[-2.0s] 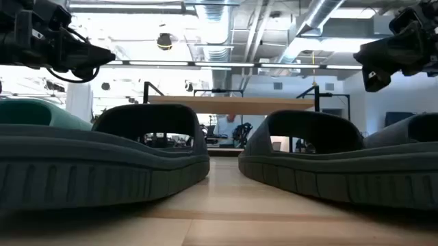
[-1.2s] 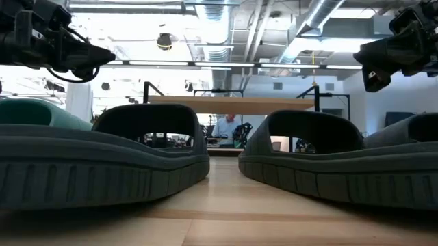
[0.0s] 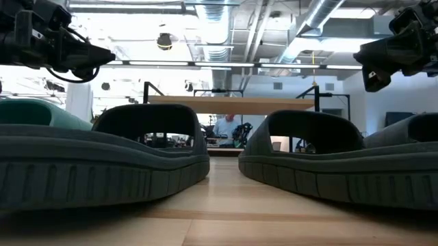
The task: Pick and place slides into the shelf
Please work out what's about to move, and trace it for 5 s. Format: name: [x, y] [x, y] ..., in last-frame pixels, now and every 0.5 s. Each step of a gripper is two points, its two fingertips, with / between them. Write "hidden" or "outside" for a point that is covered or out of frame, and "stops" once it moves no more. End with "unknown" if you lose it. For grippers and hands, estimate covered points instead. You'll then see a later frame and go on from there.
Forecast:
robot's left gripper: [114, 58]/[112, 57] [115, 44]/[112, 41] [114, 36]/[112, 31] outside outside outside outside outside outside [150, 0]/outside [150, 0]/outside
robot's right gripper: [359, 52]/[353, 58] [358, 35]/[352, 43] outside/[357, 8] outside outside outside outside outside outside outside outside

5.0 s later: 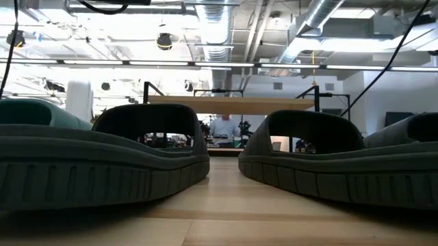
dark gray slide sandal: hidden hidden hidden hidden hidden [419, 87] [369, 57] [329, 42] [304, 50] [278, 58] [279, 69]
robot's left gripper: [150, 0]/outside [149, 3]/[147, 2] [149, 3]/[147, 2] [148, 6]/[145, 6] [146, 11]/[144, 11] [146, 11]/[144, 10] [146, 11]/[144, 10] [146, 11]/[144, 10] [146, 11]/[144, 11] [146, 15]/[143, 15] [146, 15]/[144, 15]
robot's right gripper: outside outside outside outside outside [436, 62]/[435, 62] [347, 42]/[347, 41] [304, 40]/[304, 40] [279, 54]/[279, 53] [272, 57]/[272, 57] [269, 71]/[269, 71]

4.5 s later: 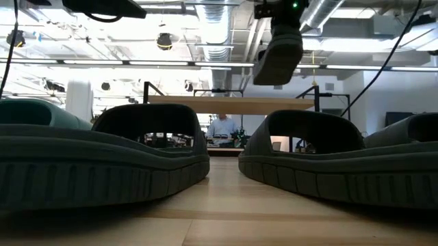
dark gray slide sandal: [278, 58] [279, 69] [281, 79] [282, 88] [285, 88] [287, 87] stops
robot's right gripper: [272, 57]/[272, 57] [269, 71]/[269, 71] [275, 86]/[275, 86] [279, 89]/[279, 89] [281, 89]/[281, 89] [280, 85]/[280, 85] [284, 87]/[284, 86] [284, 84]/[282, 82] [285, 72]/[282, 69] [304, 47]/[301, 45] [352, 18]/[342, 19]

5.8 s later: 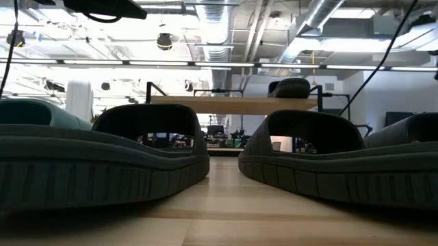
dark gray slide sandal: [413, 139] [413, 139] [411, 139] [408, 139] [407, 139] [388, 105] [370, 70] [352, 36] [302, 25] [263, 28] [245, 47]
robot's right gripper: outside outside [435, 125]/[422, 115] [421, 127]/[409, 118] [408, 129]/[397, 120] [401, 119]/[400, 118] [384, 65]/[383, 65] [326, 27]/[326, 27] [282, 12]/[282, 12] [252, 17]/[252, 17] [239, 46]/[239, 46]

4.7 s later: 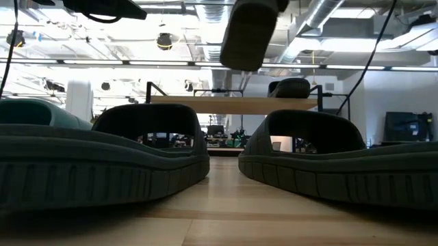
dark gray slide sandal: [250, 33] [242, 56] [240, 67] [243, 74] [247, 79] [251, 85] [253, 86] stops
robot's right gripper: [242, 29]/[242, 29] [237, 51]/[237, 51] [238, 61]/[238, 61] [240, 75]/[240, 75] [242, 81]/[242, 81] [247, 83]/[247, 83] [249, 84]/[249, 84] stops

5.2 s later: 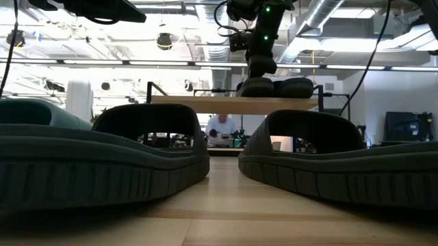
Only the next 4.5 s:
robot's left gripper: [146, 19]/[144, 20] [146, 19]/[144, 19] [146, 19]/[144, 19] [146, 18]/[144, 19] [144, 18]/[142, 18] [143, 17]/[140, 17] [135, 12]/[130, 11] [130, 32]/[126, 31] [129, 35]/[125, 35] [131, 35]/[127, 35]
robot's right gripper: [250, 86]/[249, 84] [248, 78]/[248, 76] [250, 54]/[249, 52] [268, 13]/[266, 12] outside outside outside [324, 52]/[320, 50] [322, 94]/[316, 89] [303, 117]/[294, 103]

